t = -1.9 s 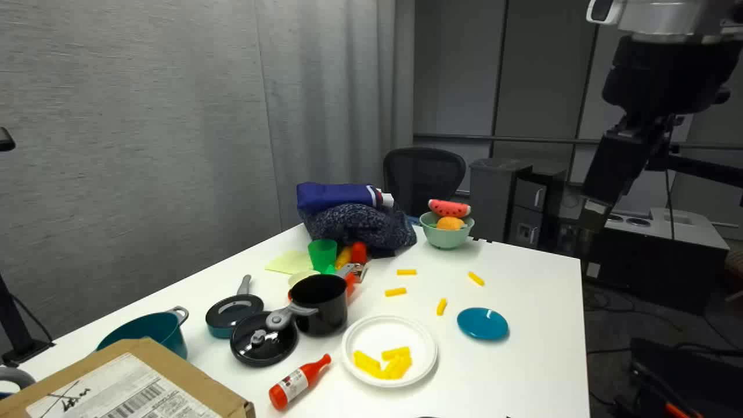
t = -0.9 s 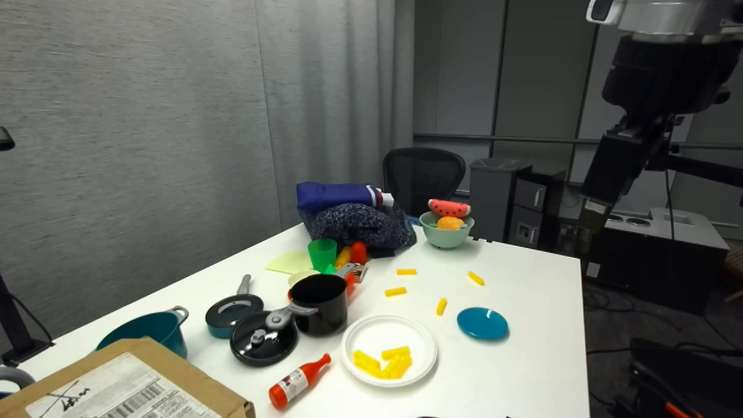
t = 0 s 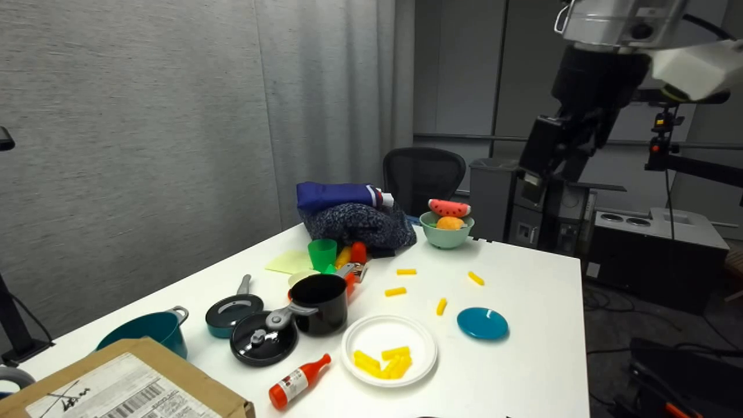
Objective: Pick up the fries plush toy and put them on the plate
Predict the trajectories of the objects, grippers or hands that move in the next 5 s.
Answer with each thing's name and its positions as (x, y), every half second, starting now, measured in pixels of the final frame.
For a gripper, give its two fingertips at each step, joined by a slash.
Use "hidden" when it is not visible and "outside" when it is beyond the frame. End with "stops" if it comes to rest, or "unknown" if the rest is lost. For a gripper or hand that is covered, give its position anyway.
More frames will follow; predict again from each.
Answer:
gripper: (568, 178)/(532, 197) (534, 179)/(491, 188) (533, 178)/(489, 186) (515, 183)/(466, 180) (483, 225)/(436, 217) (477, 236)/(431, 228) (478, 241)/(433, 233) (470, 270)/(430, 262) (452, 295)/(414, 287) (450, 314)/(412, 307) (437, 313)/(413, 308)

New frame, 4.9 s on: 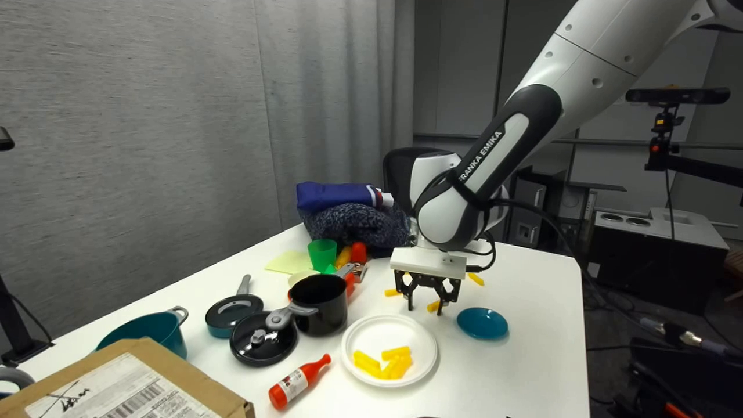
yellow plush fry: (437, 305) (437, 303) (437, 303) (437, 303) (437, 303) (437, 302) (435, 301) (432, 298) (416, 309) (397, 324) (387, 330)
gripper: (439, 313)/(412, 308) (427, 309)/(422, 308) (433, 308)/(421, 305) (443, 311)/(416, 295) (446, 319)/(425, 297) (448, 317)/(436, 296) (444, 307)/(441, 300) (443, 301)/(441, 297) (424, 306)/(421, 302) (405, 328)/(397, 320) (408, 325)/(384, 304)

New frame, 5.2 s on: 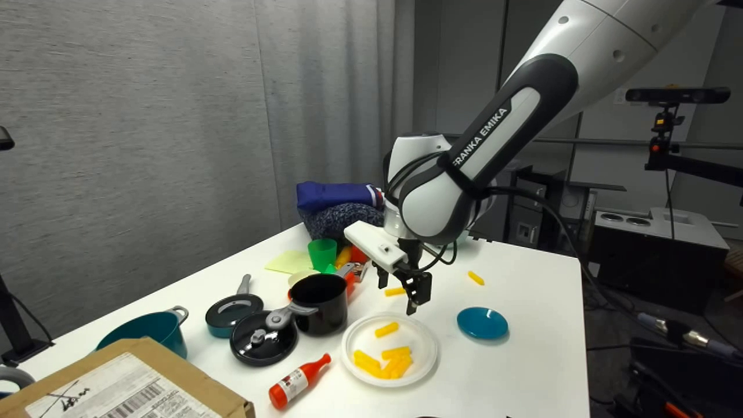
yellow plush fry: (387, 330) (387, 330) (387, 330) (387, 330) (387, 330) (387, 330) (387, 330) (387, 331) (387, 341) stops
yellow plush fry: (396, 291) (396, 291) (396, 291) (396, 291) (396, 291) (392, 291) (387, 291) (374, 315) (373, 340) (378, 336) (391, 339)
white plate: (389, 349) (389, 349) (389, 349) (389, 349) (389, 349) (389, 349) (389, 349) (390, 350) (401, 352) (404, 367) (406, 376)
gripper: (410, 313)/(384, 289) (419, 290)/(397, 268) (417, 292)/(395, 273) (415, 293)/(393, 276) (411, 299)/(392, 285) (401, 296)/(395, 291) (391, 294)/(388, 291) (379, 317)/(375, 315) (380, 340)/(375, 338) (382, 335)/(377, 333) (398, 341)/(392, 339)

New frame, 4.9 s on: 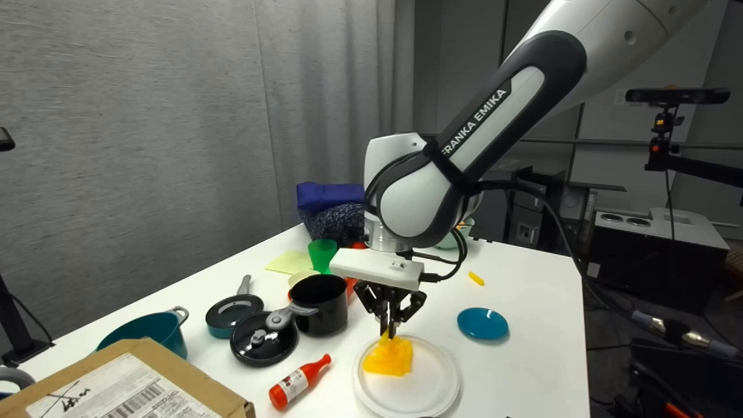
yellow plush fry: (385, 336) (404, 348) stops
gripper: (391, 335)/(385, 333) (417, 355)/(398, 351) (435, 340)/(393, 329) (439, 297)/(407, 280) (431, 275)/(413, 256) (422, 268)/(413, 251) (418, 272)/(412, 256) (408, 281)/(403, 265) (405, 282)/(402, 272) (404, 281)/(404, 281) (414, 284)/(410, 274)

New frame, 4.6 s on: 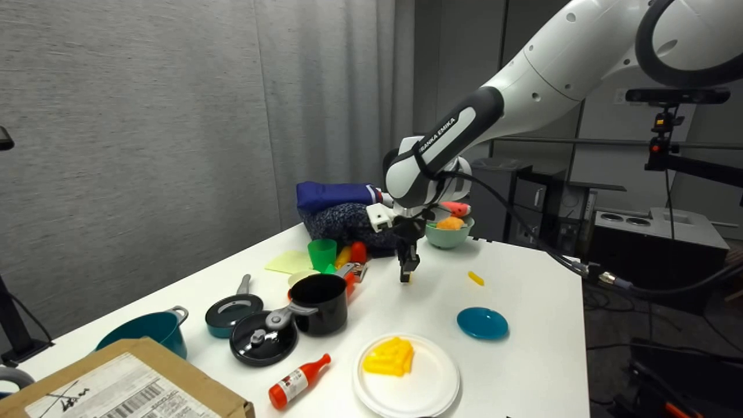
gripper: (406, 282)/(406, 282) (416, 283)/(411, 271) (419, 281)/(409, 260) (416, 282)/(411, 261) (422, 281)/(416, 262) (432, 274)/(414, 259) (433, 272)/(412, 260) (436, 270)/(412, 258) (439, 258)/(411, 250) (422, 272)/(390, 268) (415, 273)/(384, 271)

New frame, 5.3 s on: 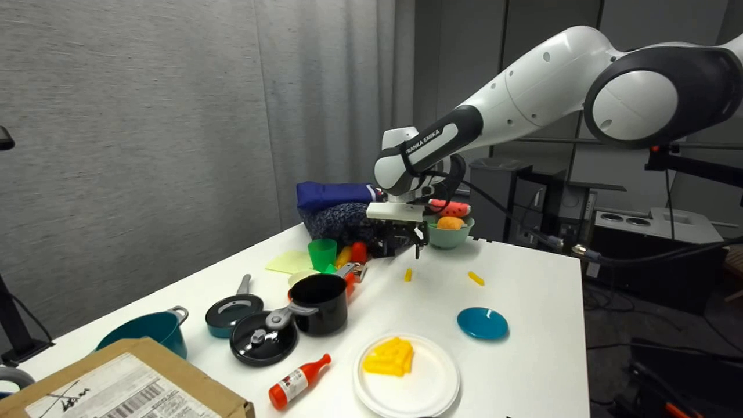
yellow plush fry: (409, 275) (409, 275) (409, 275) (408, 275) (404, 275) (389, 281) (373, 289) (380, 279) (396, 271) (411, 266) (417, 266)
gripper: (418, 258)/(388, 255) (423, 262)/(394, 255) (416, 271)/(387, 264) (420, 278)/(391, 272) (411, 277)/(396, 274) (397, 280)/(392, 279) (376, 295)/(370, 294) (378, 284)/(373, 283) (413, 270)/(409, 269) (420, 266)/(415, 265) (424, 267)/(419, 266)

